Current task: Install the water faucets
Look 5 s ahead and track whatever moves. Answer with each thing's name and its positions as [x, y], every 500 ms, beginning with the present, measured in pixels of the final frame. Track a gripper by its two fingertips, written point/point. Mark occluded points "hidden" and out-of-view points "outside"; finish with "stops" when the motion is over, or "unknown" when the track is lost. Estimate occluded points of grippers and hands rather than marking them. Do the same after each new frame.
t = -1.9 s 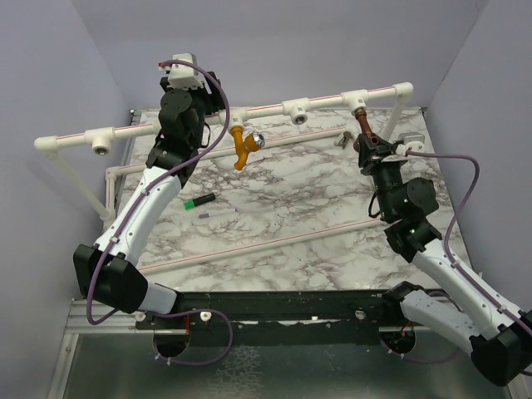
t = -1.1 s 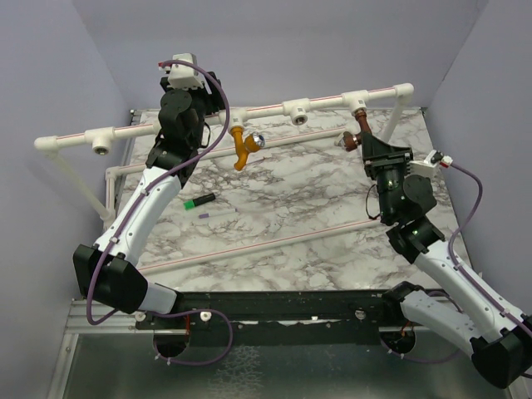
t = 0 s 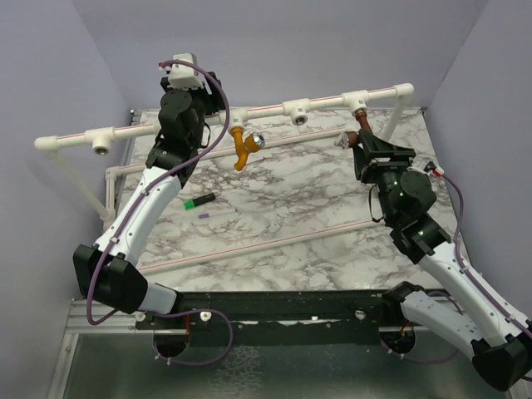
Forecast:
robot's right gripper: [363, 130]/[356, 144] [371, 136]/[365, 154] [385, 148]/[399, 157] [386, 152]/[420, 141] [369, 166]/[390, 143] [366, 148]/[379, 129] [367, 136]/[377, 122] [367, 134]/[371, 128] [364, 135]/[371, 130] [360, 136]/[369, 132] [357, 134]/[366, 134]

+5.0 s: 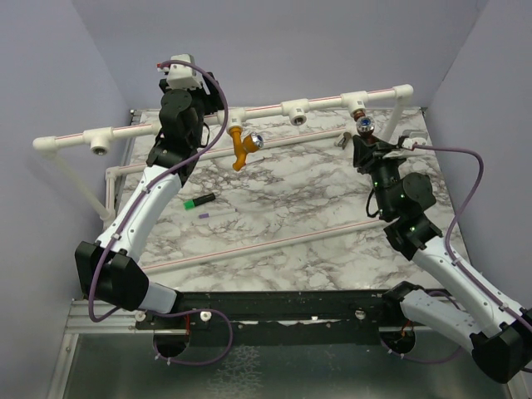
robot's right gripper: [357, 134]/[366, 134] [357, 132]/[361, 136] [359, 129]/[357, 135] [359, 130]/[357, 138] [352, 131]/[355, 145] [358, 141]/[372, 153] [362, 147]/[390, 142] [368, 173]/[393, 148] [372, 157]/[385, 135] [373, 137]/[380, 124] [376, 133]/[378, 130]

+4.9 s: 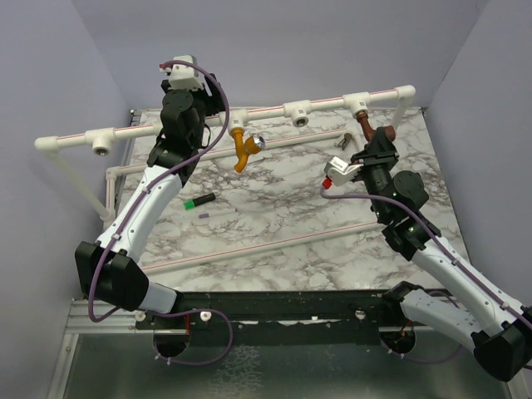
brown faucet: [374, 134] [371, 135] [368, 136] [364, 136] stops
robot's right gripper: [376, 132]/[378, 129] [372, 135]/[378, 131] [362, 137]/[370, 135] [358, 136]/[364, 138] [358, 135]/[359, 139] [359, 135]/[358, 140] [359, 133]/[356, 149] [364, 138]/[364, 155] [375, 147]/[391, 155] [375, 160]/[404, 146] [369, 157]/[387, 135]

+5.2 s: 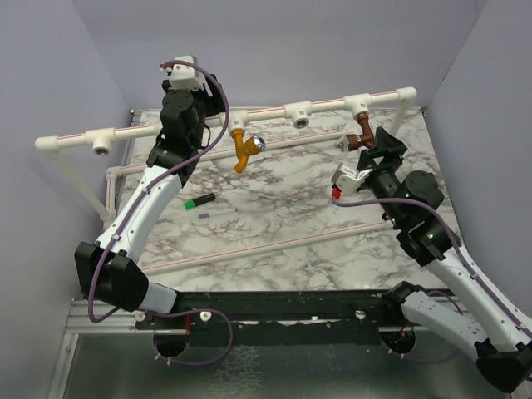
brown faucet: [361, 137] [361, 137] [361, 136] [365, 134] [369, 132] [373, 132] [375, 135] stops
robot's right gripper: [364, 149]/[378, 128] [365, 139]/[373, 126] [365, 135]/[369, 131] [362, 135]/[369, 132] [359, 135]/[367, 135] [362, 133]/[366, 138] [364, 134]/[363, 141] [358, 137]/[355, 154] [364, 142]/[365, 160] [378, 147]/[395, 157] [384, 153]/[418, 142]

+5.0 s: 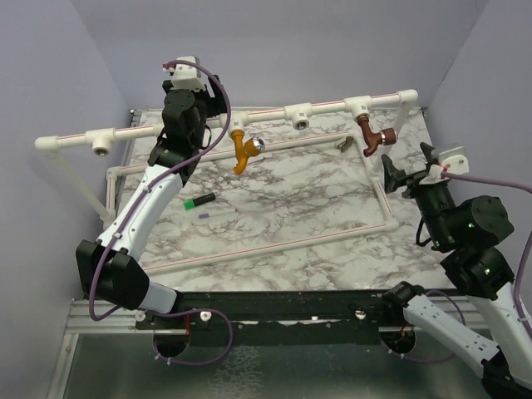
brown faucet: [375, 136] [375, 136] [375, 136] [375, 136] [375, 136] [372, 137] [369, 138] [366, 139] stops
robot's right gripper: [383, 153]/[418, 142] [371, 170]/[391, 145] [372, 150]/[382, 128] [375, 139]/[381, 126] [375, 136]/[381, 128] [368, 138]/[378, 132] [361, 138]/[373, 137] [361, 138]/[370, 142] [360, 136]/[363, 143] [363, 136]/[363, 144] [371, 132]/[369, 147]

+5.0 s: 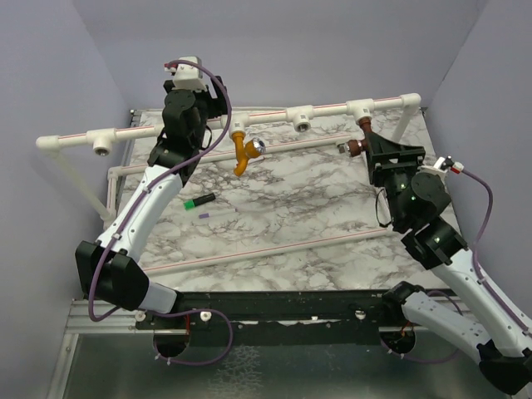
brown faucet: [363, 141] [364, 143] [364, 144] [364, 144] [364, 144] [364, 144] [364, 144] [363, 142] [362, 139] [367, 135] [374, 135]
robot's right gripper: [370, 132]/[369, 147] [380, 134]/[385, 152] [383, 139]/[408, 145] [372, 161]/[401, 139] [382, 161]/[397, 134] [379, 153]/[383, 129] [366, 152]/[364, 133] [364, 144]/[364, 141] [361, 144]/[365, 139] [362, 138]/[371, 136] [370, 136]/[376, 138]

